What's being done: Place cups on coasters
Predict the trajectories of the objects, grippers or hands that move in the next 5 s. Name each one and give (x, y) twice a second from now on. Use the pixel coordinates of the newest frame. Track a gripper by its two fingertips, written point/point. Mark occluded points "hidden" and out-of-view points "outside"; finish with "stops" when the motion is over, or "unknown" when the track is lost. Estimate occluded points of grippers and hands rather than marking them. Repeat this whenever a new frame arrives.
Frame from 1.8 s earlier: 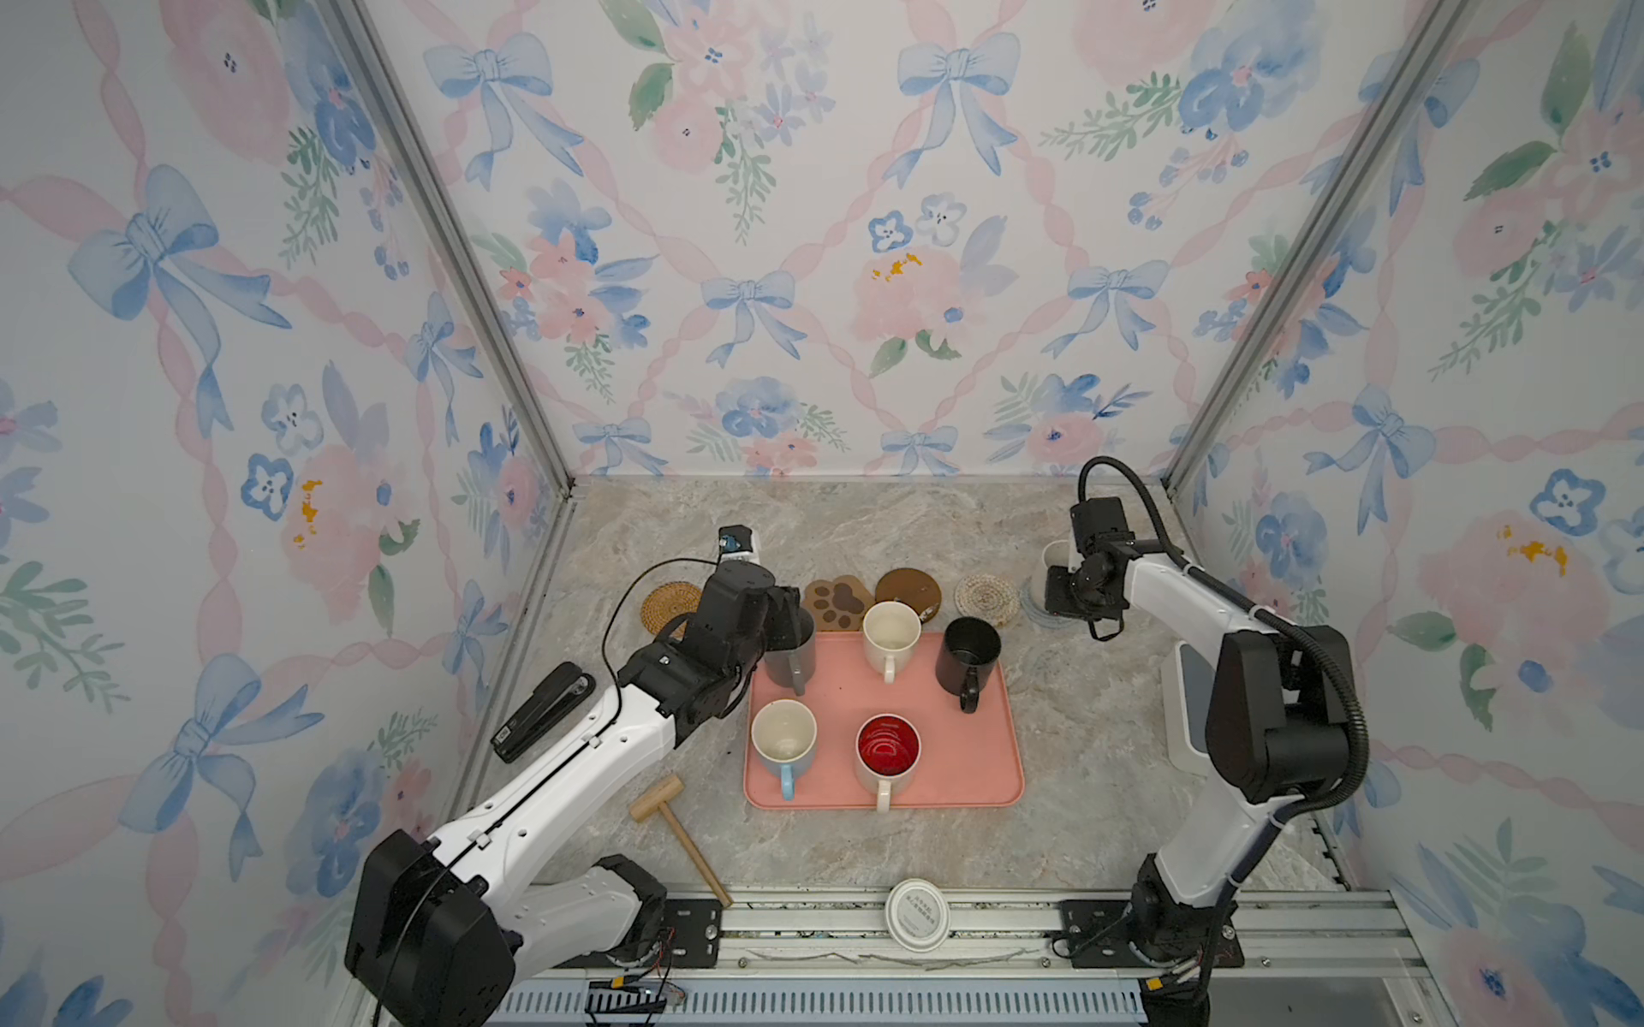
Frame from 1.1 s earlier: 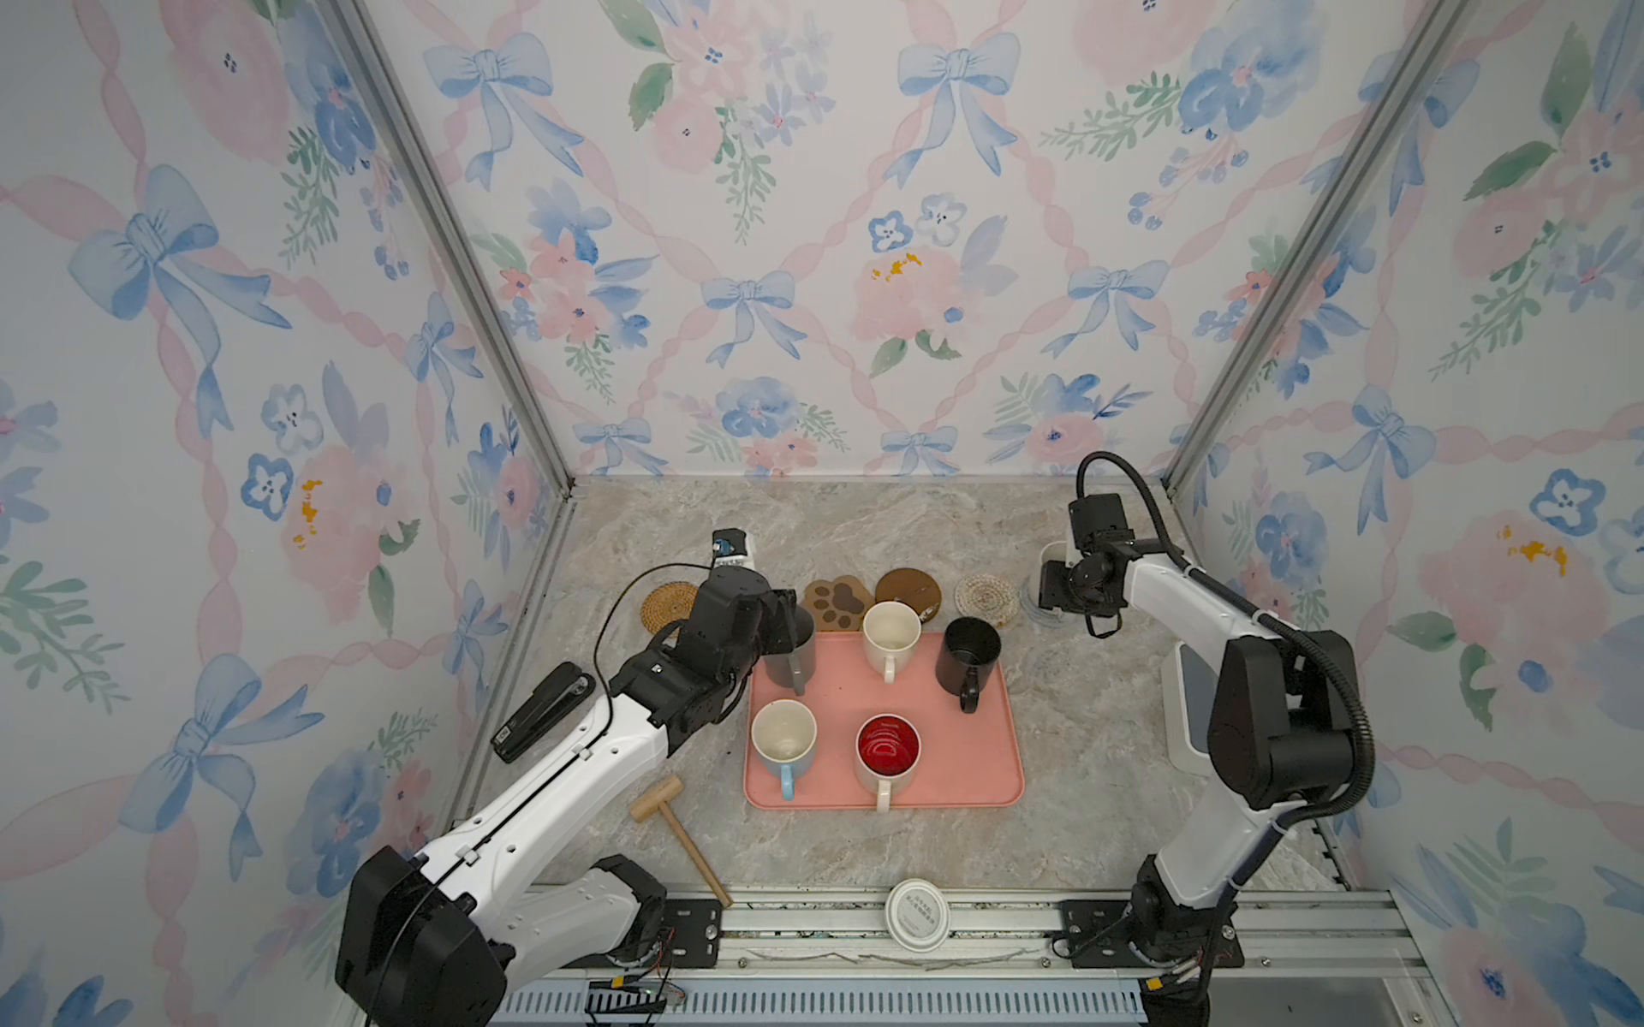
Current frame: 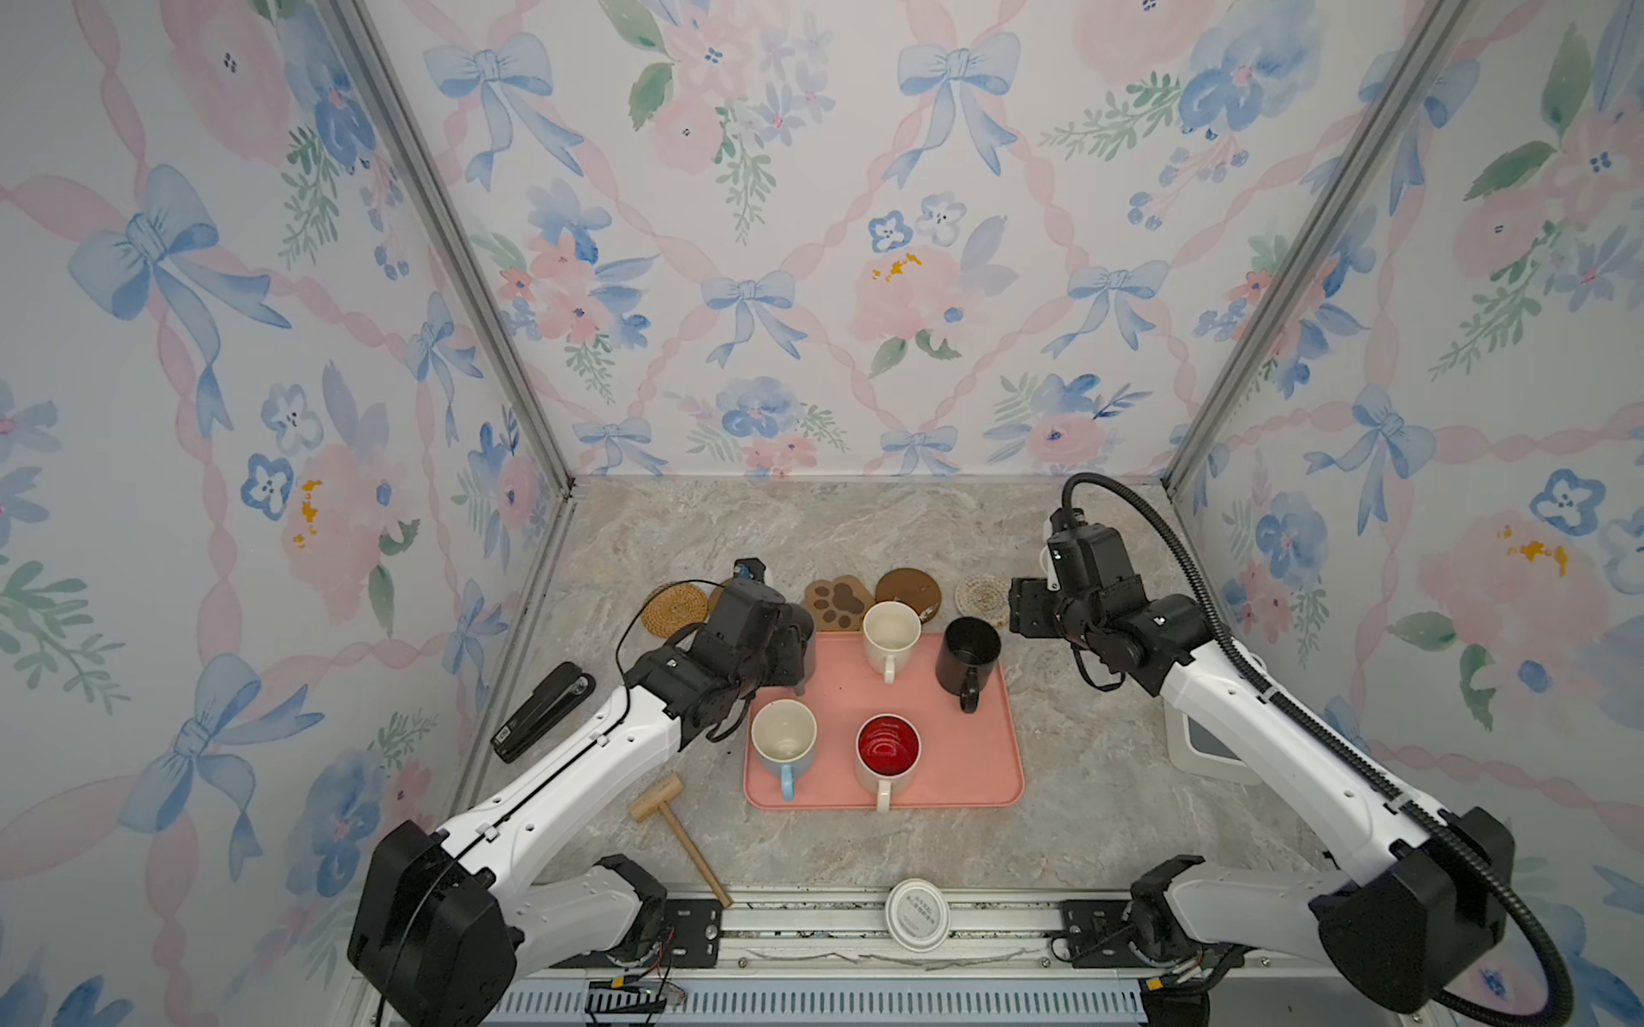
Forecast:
robot's left gripper: (767, 646)/(803, 644) (778, 665)/(810, 663) (786, 668)/(813, 666) (788, 671)/(810, 669) (779, 670)/(796, 668) (779, 672)/(793, 671) (782, 674)/(787, 673) (777, 671)/(783, 671) (773, 659)/(779, 659) (756, 630)/(762, 629) (702, 608)/(708, 607)
robot's right gripper: (1010, 596)/(1060, 596) (1015, 614)/(1066, 614) (1023, 617)/(1074, 619) (1031, 621)/(1083, 625) (1030, 625)/(1081, 629) stops

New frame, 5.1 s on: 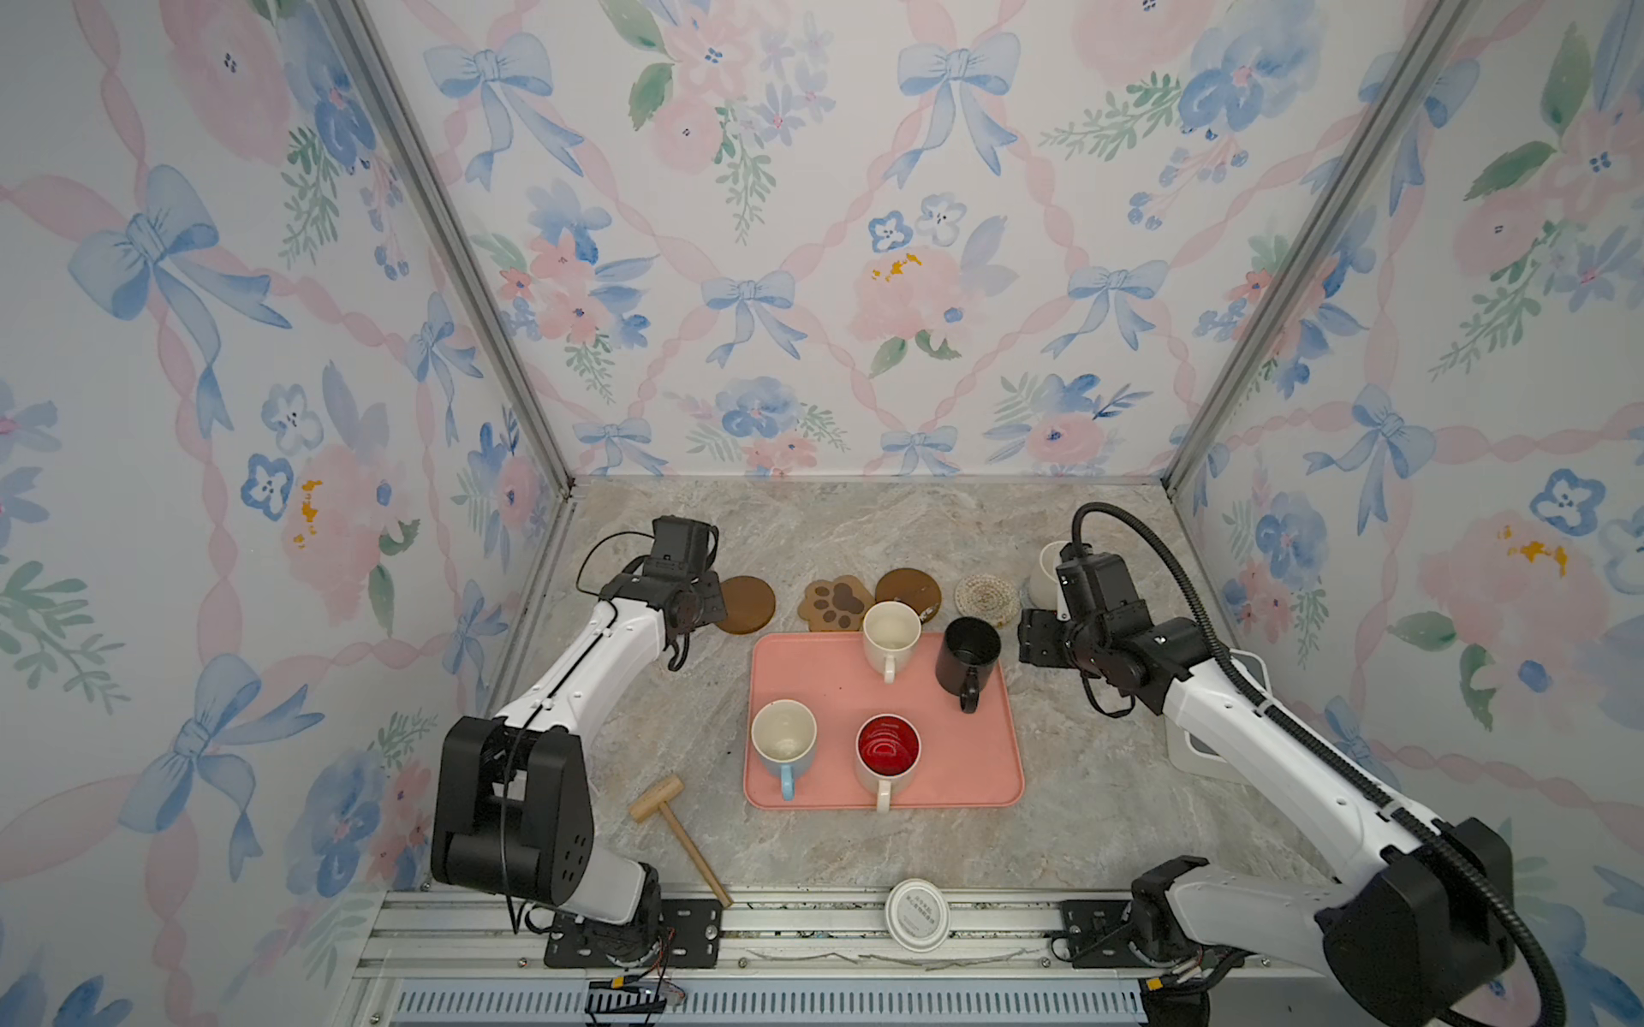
robot's left gripper: (692, 604)/(697, 603) (670, 604)/(675, 602) (666, 616)/(671, 614) (669, 619)/(674, 617) (672, 621)/(677, 619) (673, 619)/(681, 616) (666, 618)/(692, 610) (685, 583)/(714, 576) (731, 582)/(763, 579) stops
robot's right gripper: (1019, 631)/(1068, 634) (1012, 628)/(1060, 630) (1008, 627)/(1056, 629) (1006, 629)/(1054, 631) (1003, 632)/(1051, 634) (1001, 632)/(1051, 634) (997, 634)/(1046, 636) (973, 652)/(1022, 650) (955, 680)/(1000, 680) (955, 691)/(991, 691) (958, 687)/(989, 688)

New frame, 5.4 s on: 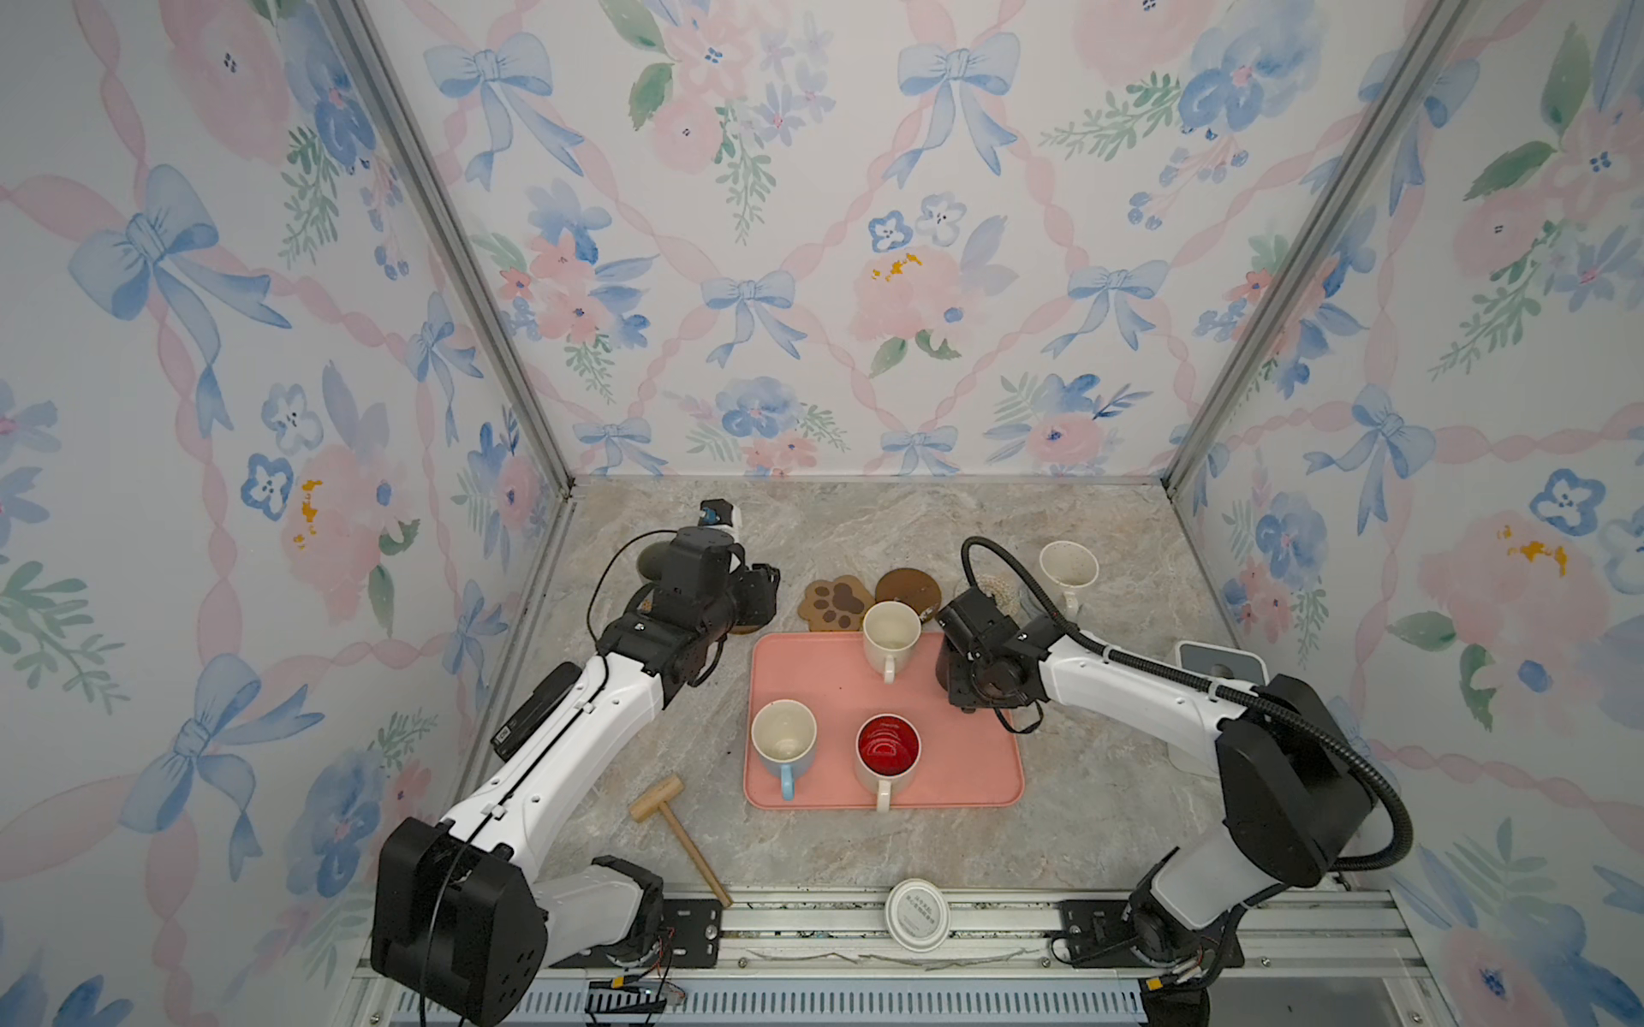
black mug: (968, 660) (968, 660) (974, 652) (983, 625) (994, 596) (992, 585) stops
robot's left gripper: (743, 578)/(776, 576) (744, 578)/(778, 576) (746, 579)/(779, 577) (751, 580)/(785, 579) (764, 587)/(797, 587) (773, 584)/(806, 584) (783, 582)/(816, 583) (785, 583)/(819, 584) stops
robot's right gripper: (962, 687)/(986, 688) (967, 686)/(976, 686) (976, 686)/(985, 686) (987, 658)/(996, 657) (1000, 616)/(1009, 616) (995, 605)/(1003, 605) (993, 605)/(1001, 605) (997, 603)/(1005, 603) (995, 606)/(1003, 606) (987, 605)/(1010, 605) (988, 595)/(1025, 595)

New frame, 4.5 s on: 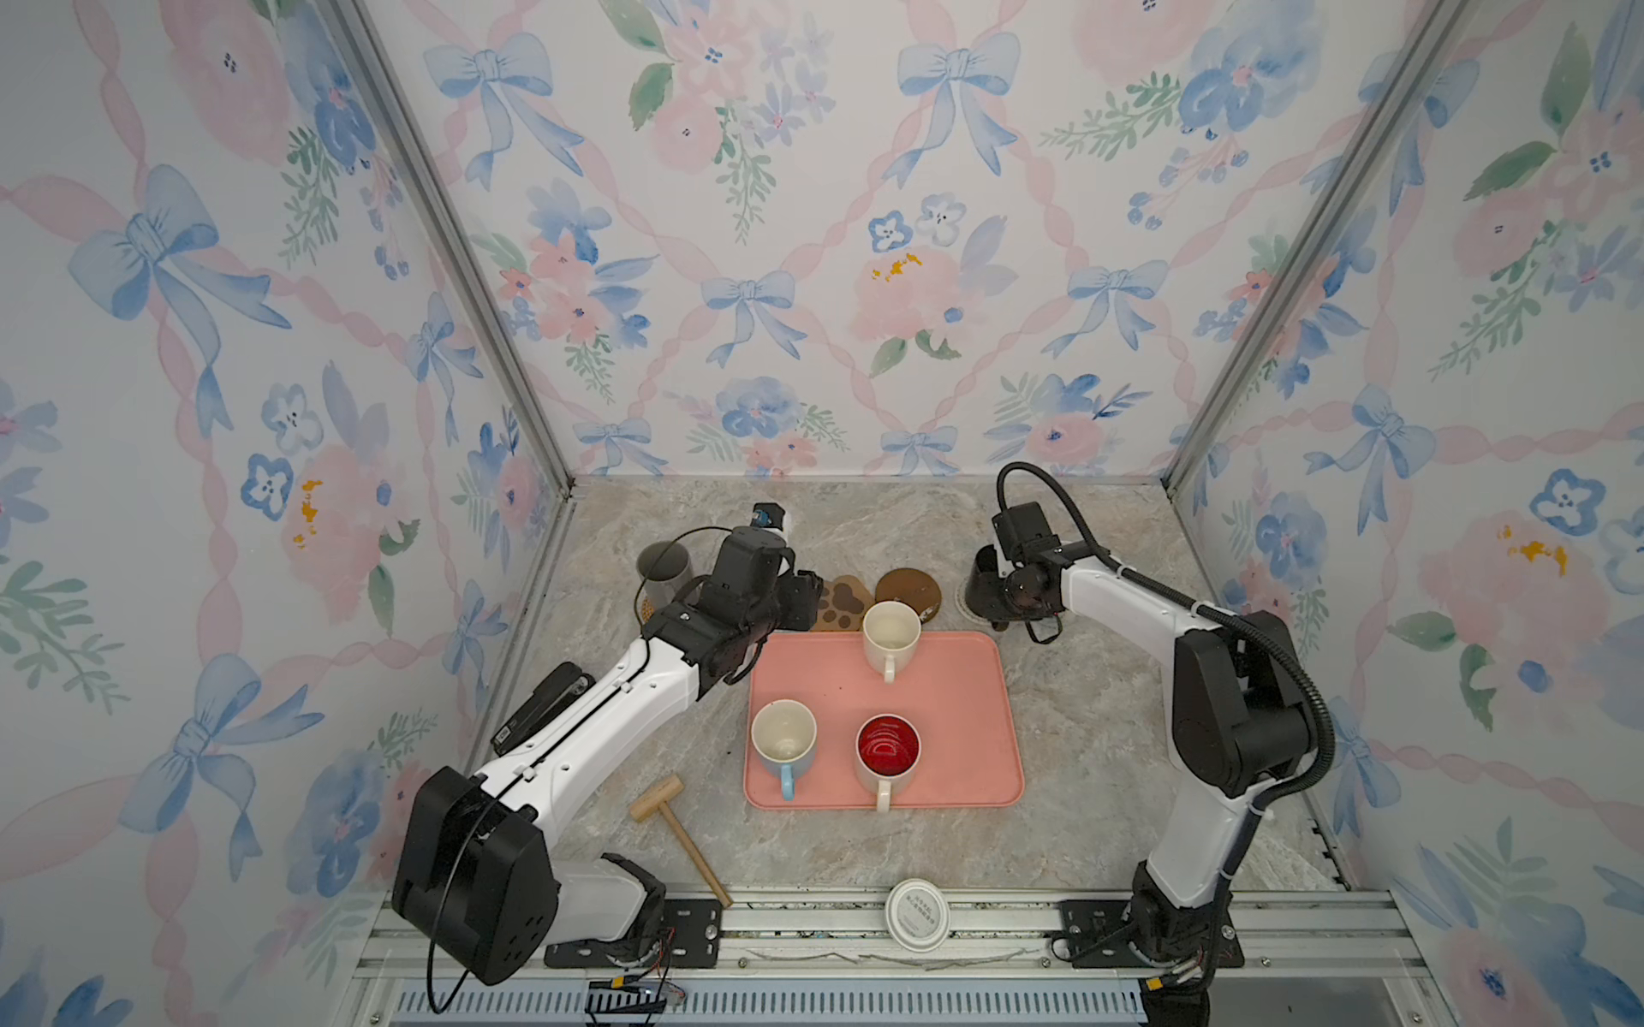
robot's left gripper: (786, 584)/(820, 585) (792, 587)/(826, 588) (846, 624)/(879, 634) (872, 670)/(905, 681) (880, 669)/(912, 678) (870, 666)/(897, 672) (874, 668)/(896, 673) (882, 671)/(887, 672) (872, 660)/(877, 661) (806, 622)/(811, 623) (757, 615)/(762, 615)
robot's right gripper: (988, 605)/(1009, 605) (987, 596)/(1024, 597) (987, 559)/(1031, 562) (979, 562)/(1024, 568) (979, 564)/(1024, 571) (984, 569)/(1030, 576) (989, 573)/(1033, 581) (990, 571)/(1034, 580) (988, 571)/(1033, 580) (983, 574)/(1027, 583) (965, 578)/(1008, 585)

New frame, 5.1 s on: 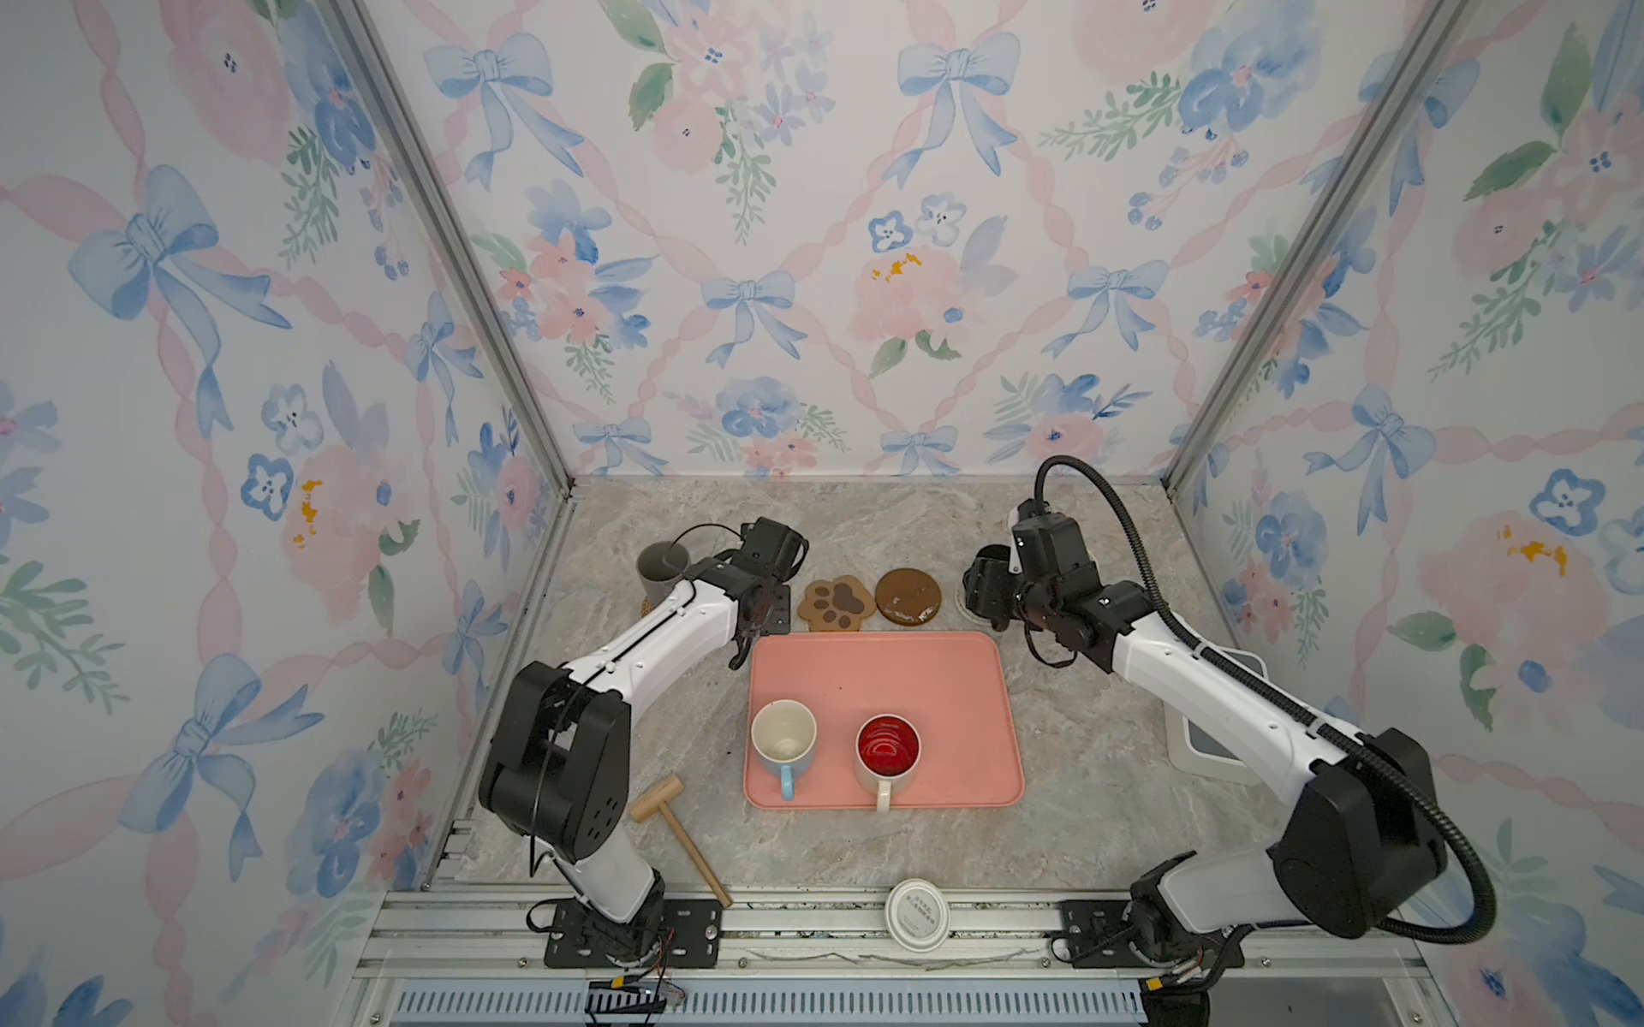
robot's right gripper: (964, 578)/(1007, 585) (961, 577)/(1003, 584) (954, 574)/(997, 580) (952, 572)/(995, 578) (951, 573)/(994, 578) (951, 573)/(994, 578) (950, 573)/(994, 578) (923, 592)/(968, 592) (901, 711)/(955, 692) (881, 783)/(939, 763) (861, 813)/(918, 794)

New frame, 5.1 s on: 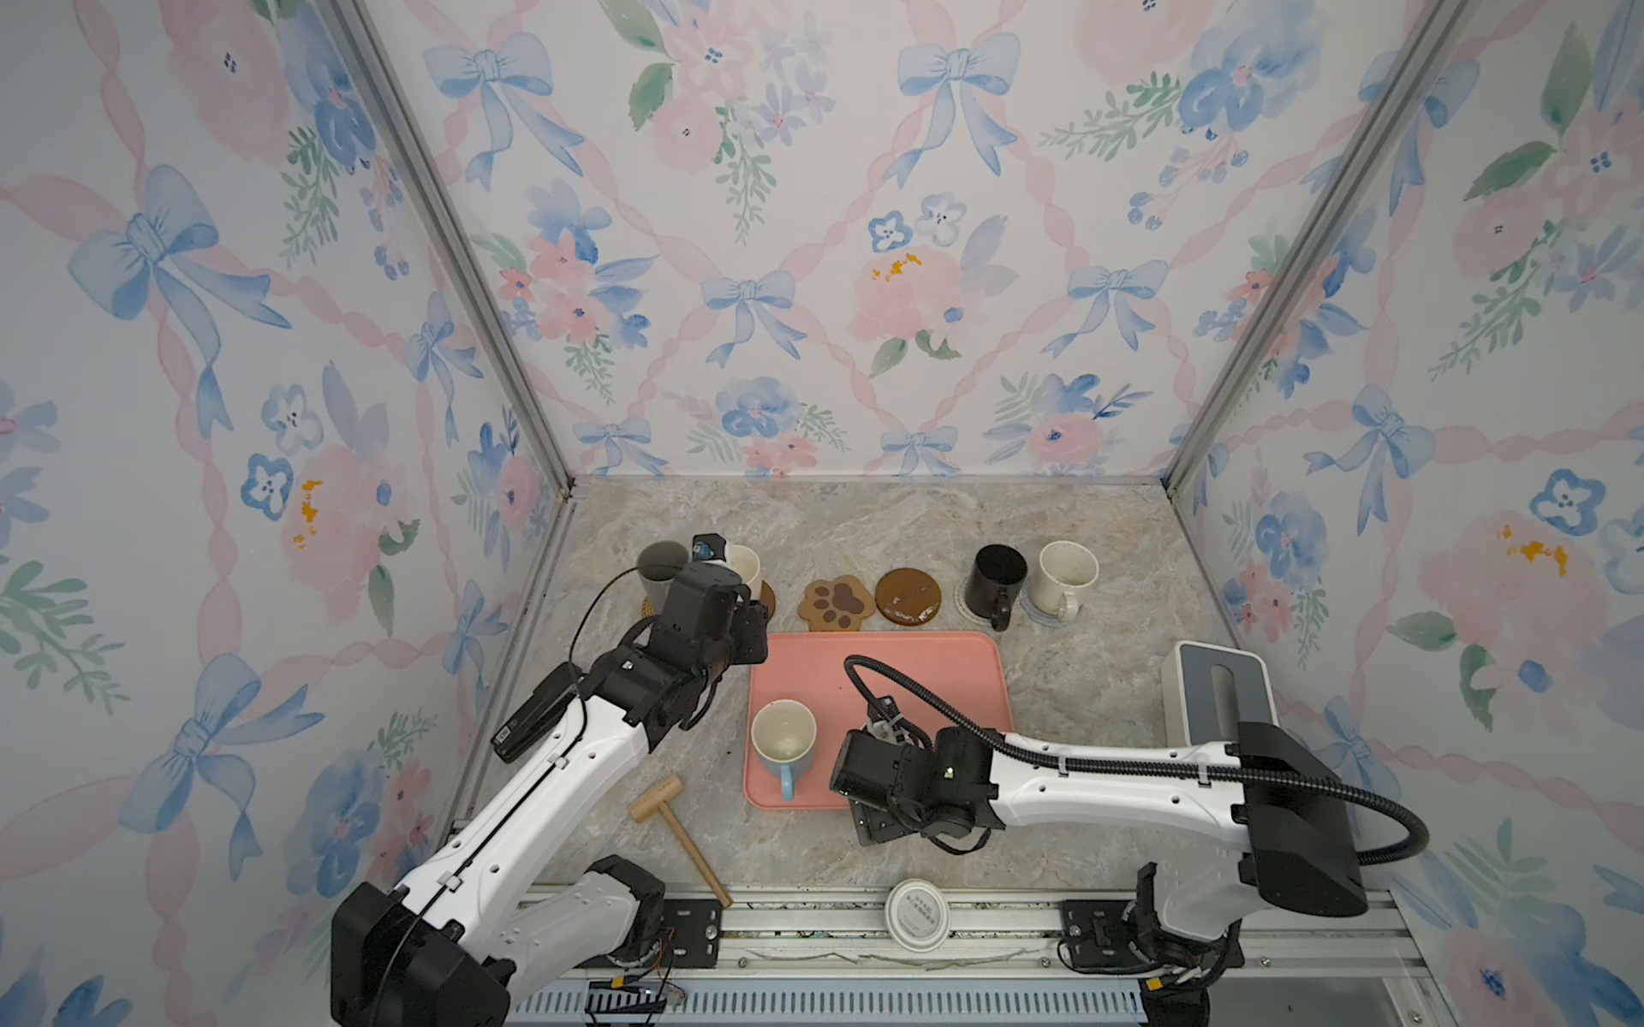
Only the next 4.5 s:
white mug with red interior: (886, 755) (886, 755) hidden hidden hidden hidden hidden hidden (912, 591) (914, 577)
robot's right gripper: (861, 813)/(919, 795) (868, 808)/(919, 794) (882, 792)/(924, 784) (894, 783)/(923, 778) (899, 779)/(911, 777) (902, 775)/(911, 773) (910, 755)/(919, 753) (914, 683)/(922, 681) (915, 632)/(923, 631) (918, 607)/(926, 607)

